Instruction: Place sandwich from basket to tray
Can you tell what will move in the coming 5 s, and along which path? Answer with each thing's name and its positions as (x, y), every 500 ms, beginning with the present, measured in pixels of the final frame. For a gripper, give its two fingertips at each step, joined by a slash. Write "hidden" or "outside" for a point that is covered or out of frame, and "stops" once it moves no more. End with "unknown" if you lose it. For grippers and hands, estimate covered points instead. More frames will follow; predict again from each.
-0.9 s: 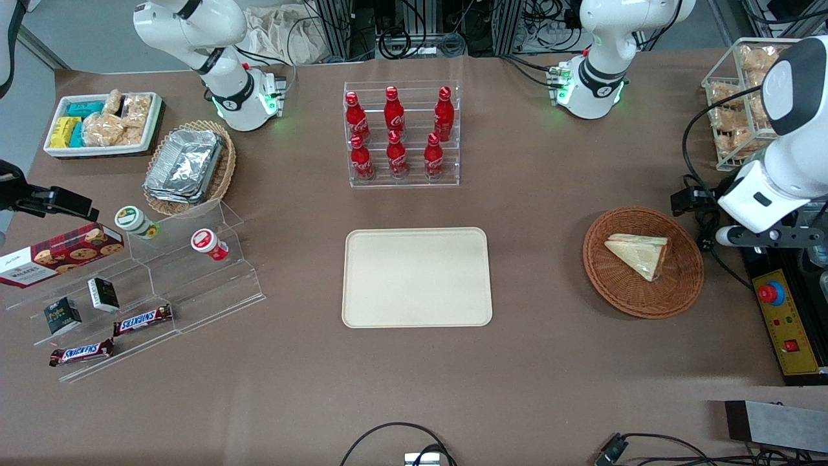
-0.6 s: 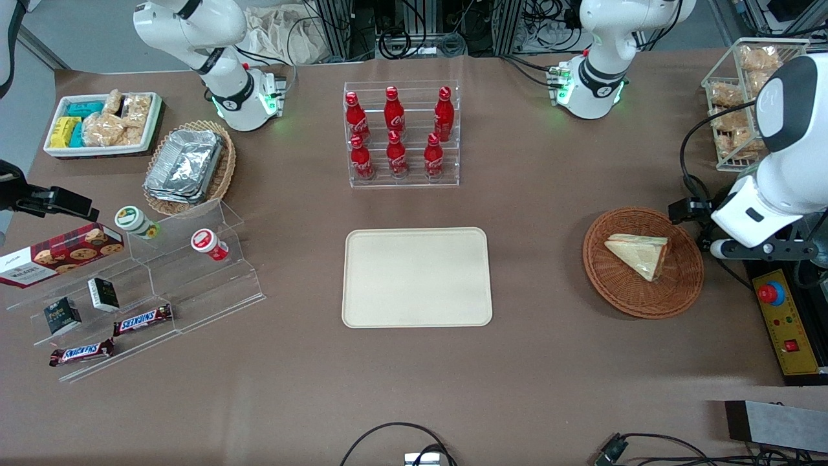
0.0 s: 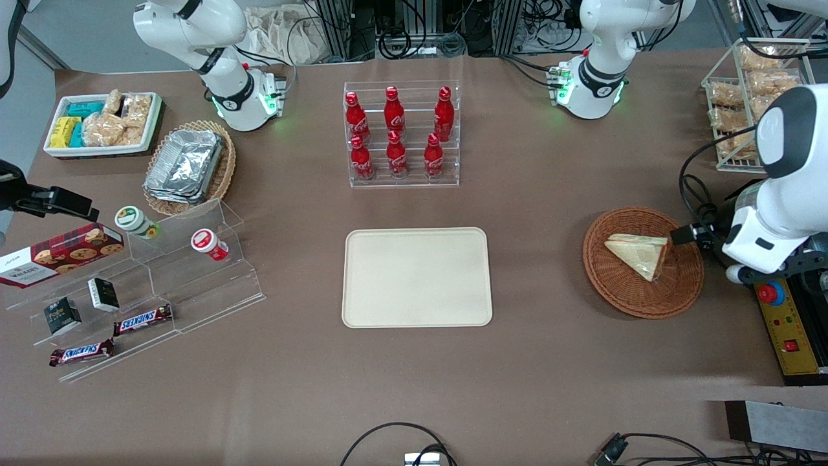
triangular wrapped sandwich: (640, 254) (640, 254) (640, 254) (640, 254) (637, 254) (643, 256) (647, 252) (536, 244) hidden hidden hidden
gripper: (677, 239)/(723, 227) (662, 265)/(692, 242) (656, 257)/(678, 231) (646, 257)/(666, 230) (641, 258)/(652, 242) (647, 259)/(654, 252) (655, 249)/(663, 244) (540, 239)/(549, 238) (471, 256)/(479, 255) (469, 265)/(476, 264) (463, 267)/(479, 265)

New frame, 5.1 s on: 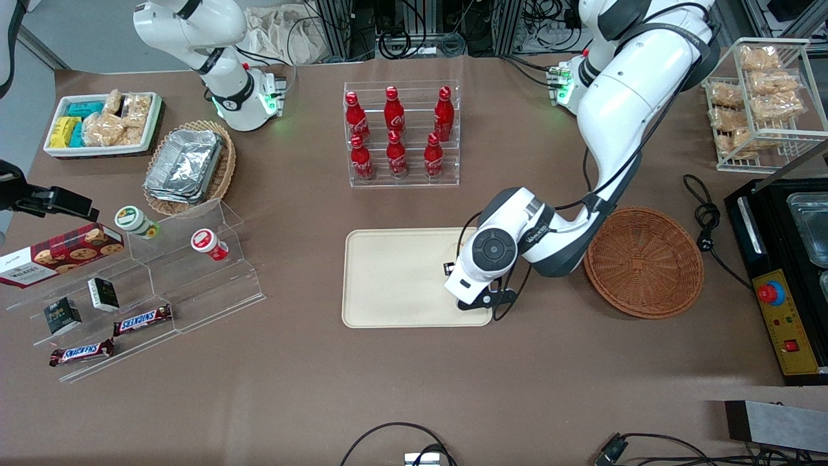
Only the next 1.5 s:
gripper: (460, 271)/(482, 267) (493, 275)/(533, 264) (574, 233)/(620, 225) (664, 201)/(713, 201)

